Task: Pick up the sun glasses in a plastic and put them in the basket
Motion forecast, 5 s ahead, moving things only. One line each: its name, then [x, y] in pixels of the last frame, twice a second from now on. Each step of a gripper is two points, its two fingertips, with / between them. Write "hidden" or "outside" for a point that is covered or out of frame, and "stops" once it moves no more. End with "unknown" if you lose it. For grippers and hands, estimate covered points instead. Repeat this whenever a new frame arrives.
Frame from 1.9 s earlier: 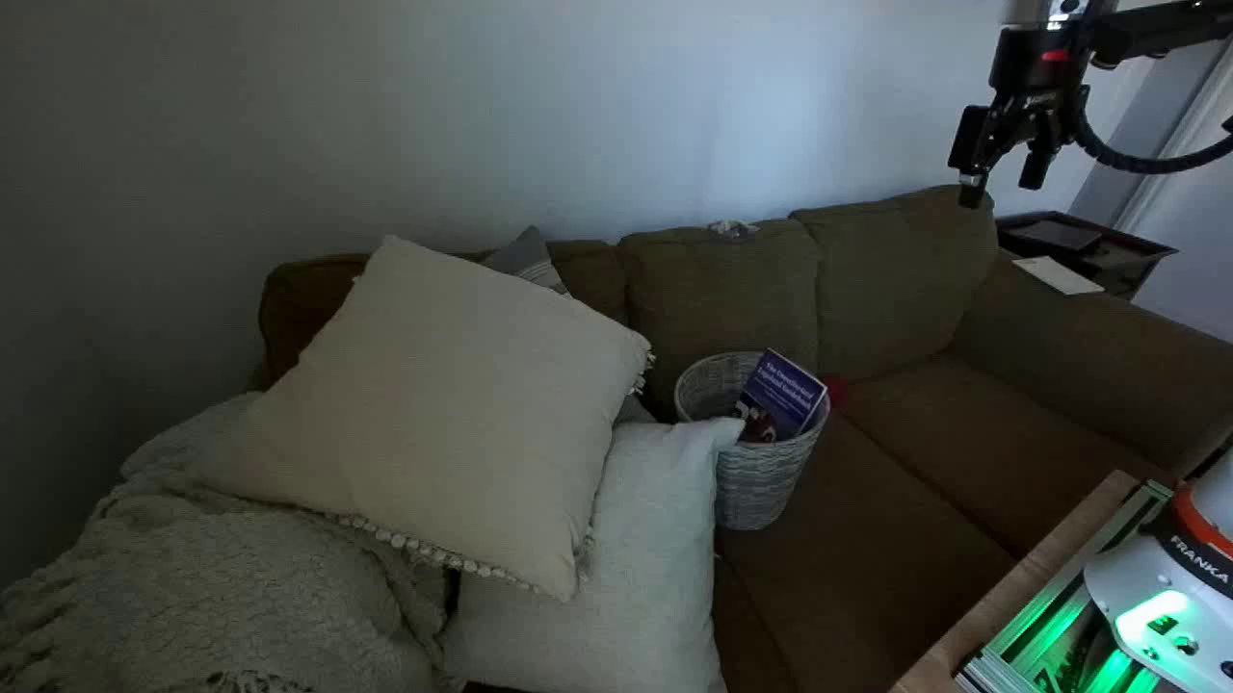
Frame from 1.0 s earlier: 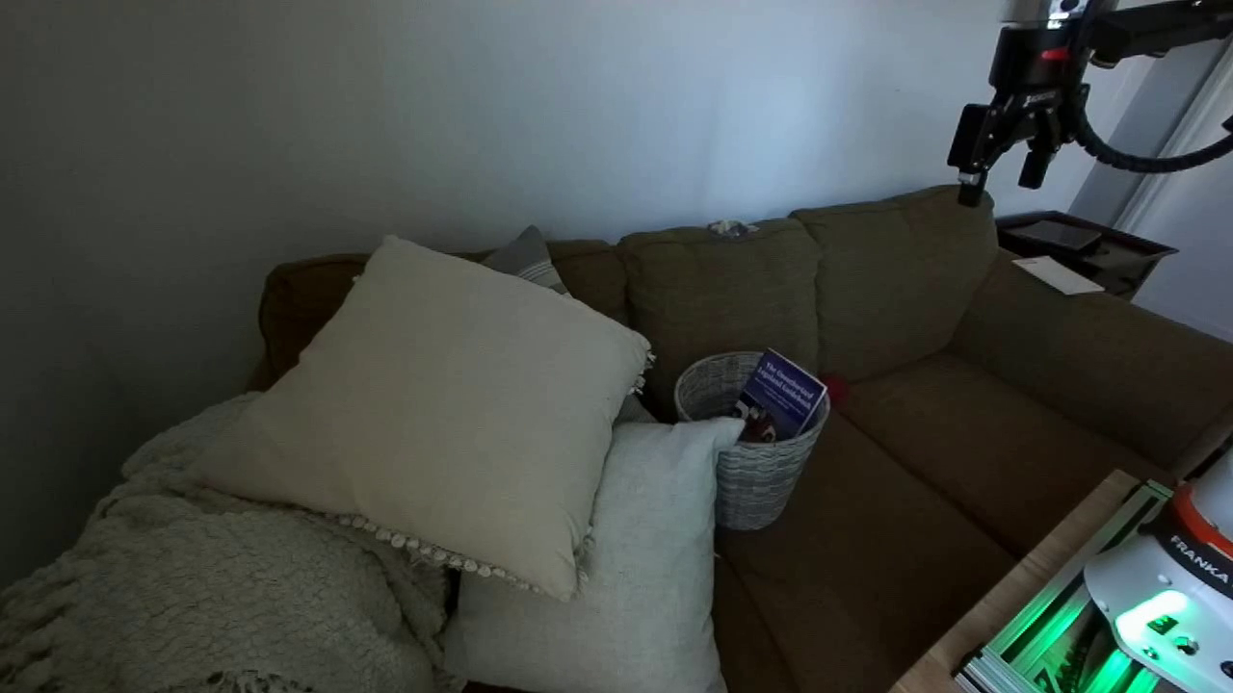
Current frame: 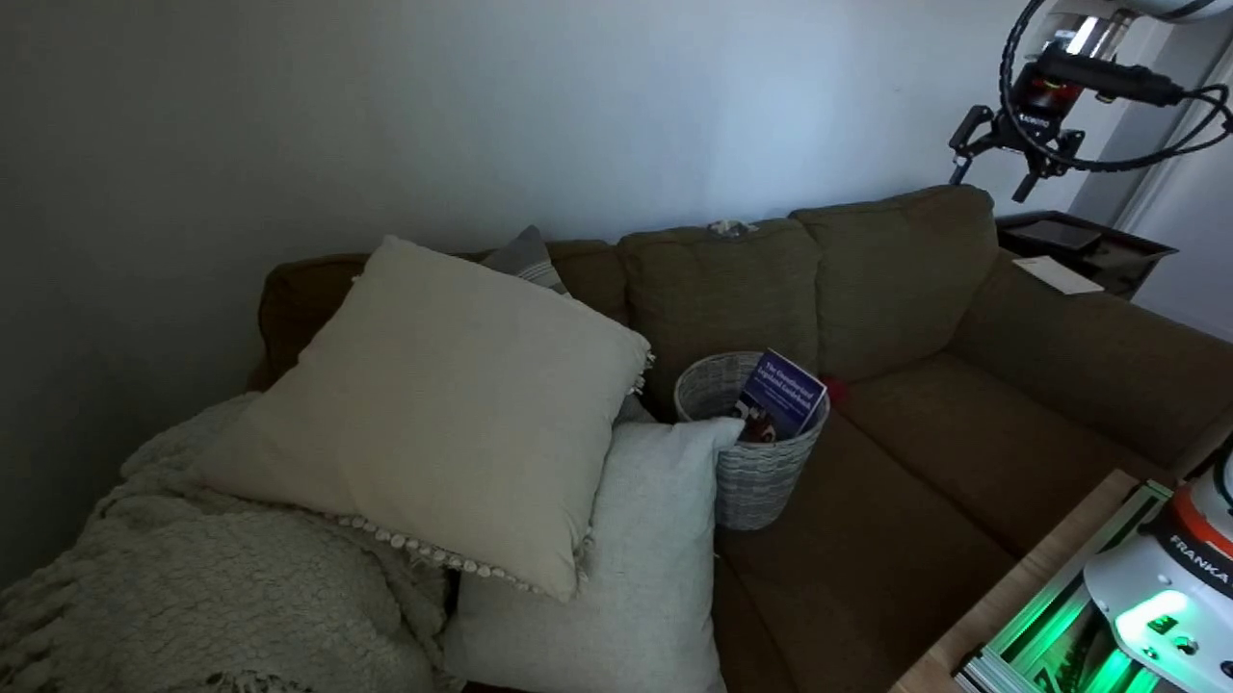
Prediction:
gripper: [1016, 202]/[957, 187] [963, 135]/[907, 121] [963, 137]/[907, 122] [958, 130]/[904, 116] [913, 124]/[868, 120] [851, 140]/[814, 143] [829, 140]/[794, 146] [812, 147]/[776, 149] [754, 180]/[717, 177] [747, 214]/[710, 212] [751, 215]/[715, 211]

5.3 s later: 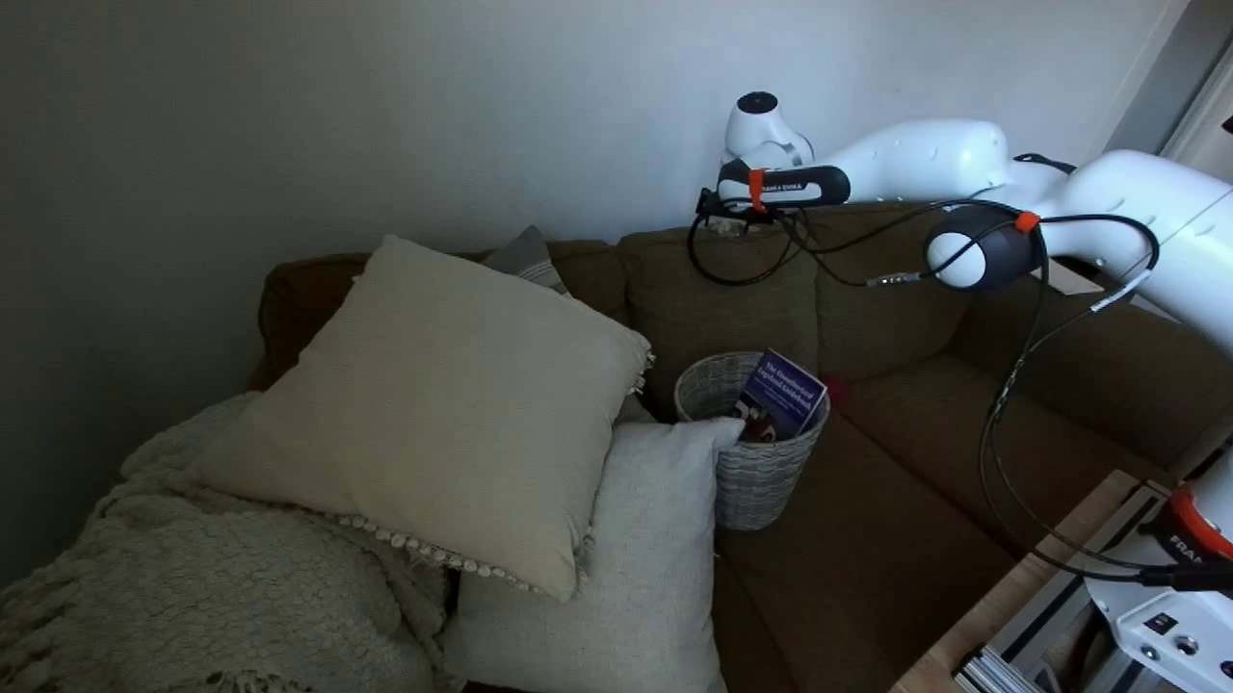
sunglasses in plastic bag: [730, 229] [730, 229] [730, 229] [730, 229] hidden hidden [717, 210] [688, 202] [650, 201] [622, 207] [600, 203]
gripper: [745, 228]/[709, 223] [738, 238]/[717, 237] [728, 224]/[703, 226] [738, 226]/[702, 231] [741, 236]/[715, 240] [731, 233]/[725, 234] [725, 225]/[725, 225] [697, 174]/[697, 174] [653, 176]/[652, 176] [634, 184]/[634, 184] [610, 177]/[609, 176]

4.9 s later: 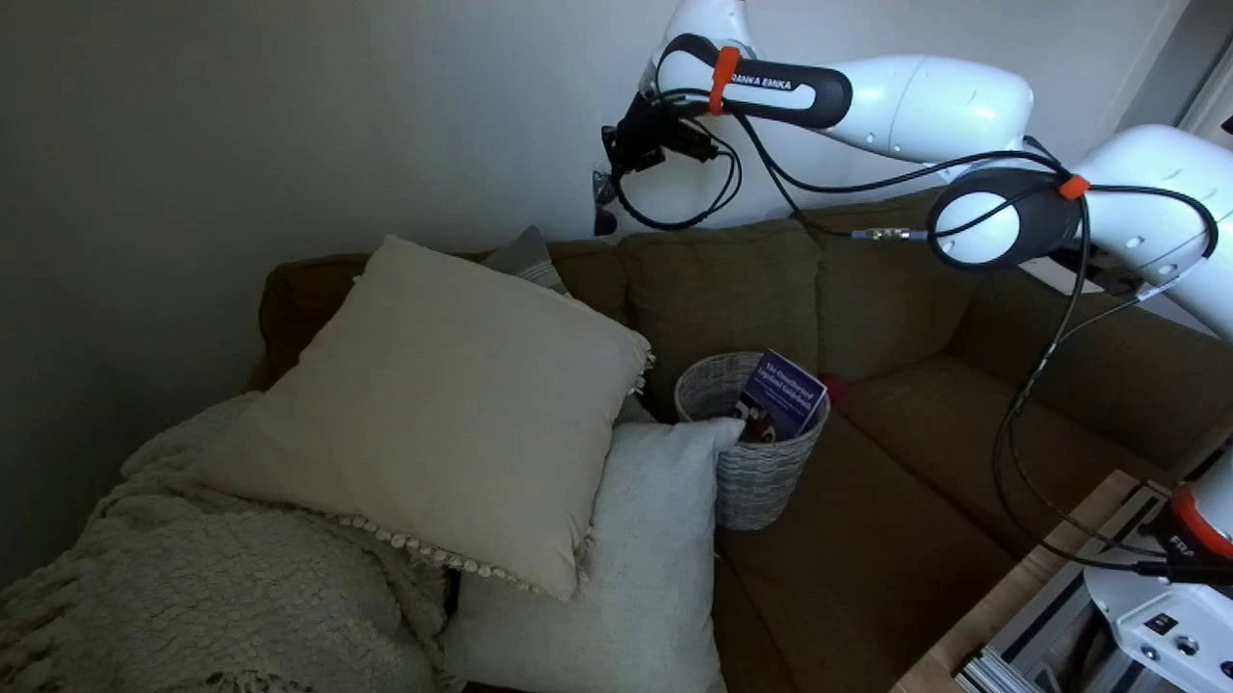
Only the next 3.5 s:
sunglasses in plastic bag: [603, 204] [595, 203] [615, 216] [632, 245] [674, 294] [736, 311] [742, 310] [722, 337]
gripper: [615, 180]/[614, 180] [601, 175]/[601, 175] [636, 190]/[636, 190] [635, 204]/[635, 204] [676, 270]/[676, 270] [745, 273]/[745, 273] [748, 271]/[747, 271] [732, 289]/[731, 292]

